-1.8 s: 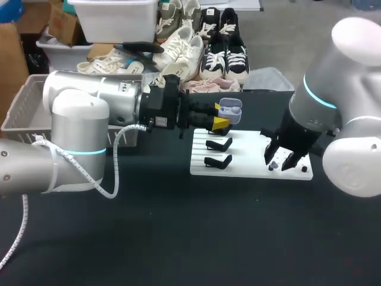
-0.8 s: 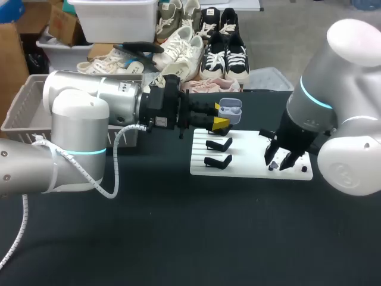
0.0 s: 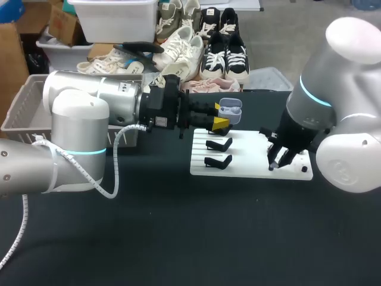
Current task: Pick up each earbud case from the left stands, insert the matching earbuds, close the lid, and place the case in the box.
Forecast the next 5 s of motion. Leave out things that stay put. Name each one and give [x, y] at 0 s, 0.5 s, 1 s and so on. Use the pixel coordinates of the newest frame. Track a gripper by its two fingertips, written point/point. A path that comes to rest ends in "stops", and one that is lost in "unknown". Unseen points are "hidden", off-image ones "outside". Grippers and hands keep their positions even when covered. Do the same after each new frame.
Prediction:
lavender earbud: [274, 165] [276, 160] [288, 136] [274, 121] [261, 105] [248, 93] [233, 94] [230, 90] [228, 90] [226, 95] [224, 101]
robot's right gripper: [273, 163]/[278, 165] [275, 158]/[280, 160] [286, 135]/[291, 137] [274, 101]/[281, 102] [248, 92]/[255, 93] [247, 91]/[253, 92] [229, 92]/[235, 91] [225, 89]/[231, 88] [223, 89]/[228, 87] [220, 95]/[225, 94] [221, 98]/[226, 97]

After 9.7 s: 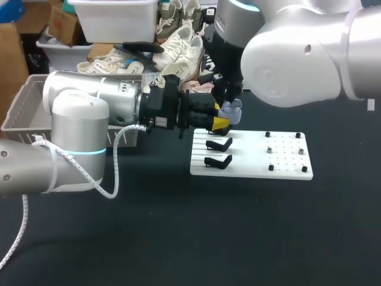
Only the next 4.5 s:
lavender earbud case: [230, 111] [230, 112] [230, 111] [230, 111] [230, 111] [230, 111] [230, 114] [225, 110] [181, 102] [138, 95]
robot's left gripper: [228, 114]/[227, 121] [228, 114]/[227, 122] [228, 113]/[227, 121] [228, 113]/[227, 121] [228, 113]/[227, 121] [228, 113]/[227, 121] [228, 113]/[227, 121] [222, 109]/[222, 117] [159, 91]/[161, 98] [113, 94]/[118, 99]
robot's right gripper: [221, 104]/[227, 102] [222, 107]/[227, 105] [216, 105]/[230, 100] [217, 95]/[242, 91] [233, 87]/[270, 86] [233, 97]/[270, 95] [234, 100]/[271, 99] [241, 83]/[276, 82] [248, 87]/[283, 87] [248, 87]/[283, 87]

